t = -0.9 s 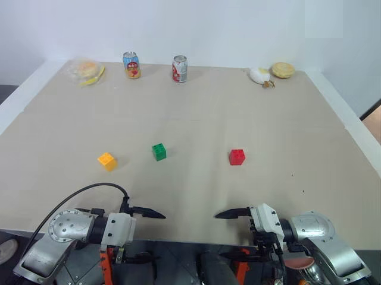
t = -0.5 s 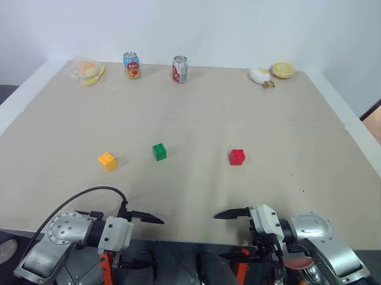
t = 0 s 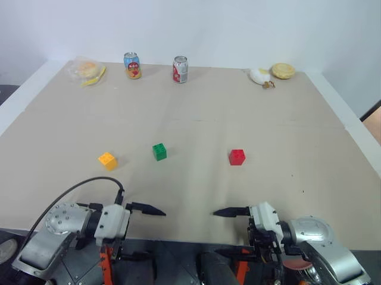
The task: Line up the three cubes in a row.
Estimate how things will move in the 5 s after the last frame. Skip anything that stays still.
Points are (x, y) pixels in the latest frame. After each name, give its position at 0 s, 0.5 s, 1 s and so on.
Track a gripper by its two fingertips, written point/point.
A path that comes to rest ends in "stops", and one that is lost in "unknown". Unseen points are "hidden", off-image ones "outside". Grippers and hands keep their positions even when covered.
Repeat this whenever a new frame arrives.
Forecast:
red cube: (237, 157) (237, 157) (240, 157) (242, 156) (228, 176) (220, 192) (220, 199) stops
green cube: (160, 151) (160, 151) (160, 151) (160, 151) (160, 151) (160, 151) (160, 151) (160, 151) (160, 151) (160, 151) (164, 159)
left gripper: (166, 215)/(155, 256) (178, 154)/(189, 181) (187, 132)/(204, 156) (188, 133)/(206, 156) (178, 160)/(185, 188) (173, 176)/(174, 207) (171, 168)/(177, 197) (159, 138)/(169, 160) (160, 142)/(170, 160) (161, 144)/(171, 162) (167, 154)/(173, 165)
right gripper: (212, 213)/(214, 251) (232, 150)/(236, 174) (230, 147)/(233, 164) (234, 151)/(235, 162) (221, 171)/(219, 183) (215, 186)/(213, 202) (210, 190)/(214, 212) (202, 162)/(203, 191) (202, 143)/(197, 169) (205, 138)/(197, 162) (207, 143)/(200, 169)

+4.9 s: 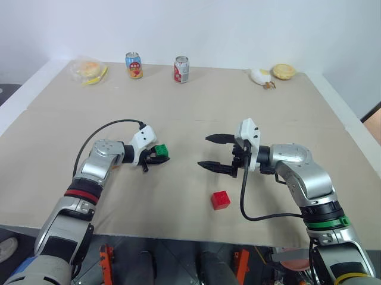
green cube: (161, 152) (173, 185) (180, 195) (183, 196) stops
yellow cube: (108, 161) (108, 161) (108, 161) (108, 161) (108, 161) (108, 161) (109, 159) (107, 159) (136, 167) (149, 189) (151, 194)
left gripper: (163, 147)/(170, 158) (182, 182)/(182, 195) (189, 192)/(188, 206) (191, 193)/(191, 207) (183, 174)/(184, 198) (133, 154)/(143, 175) (106, 148)/(122, 163) (114, 152)/(123, 160) (148, 162)/(151, 173) (163, 186)/(162, 199) (165, 187)/(163, 206)
right gripper: (205, 138)/(197, 163) (217, 162)/(214, 193) (219, 165)/(215, 197) (220, 165)/(215, 196) (220, 158)/(215, 190) (196, 144)/(190, 174) (178, 138)/(170, 166) (176, 140)/(168, 167) (193, 151)/(189, 182) (204, 153)/(198, 183) (205, 153)/(199, 185)

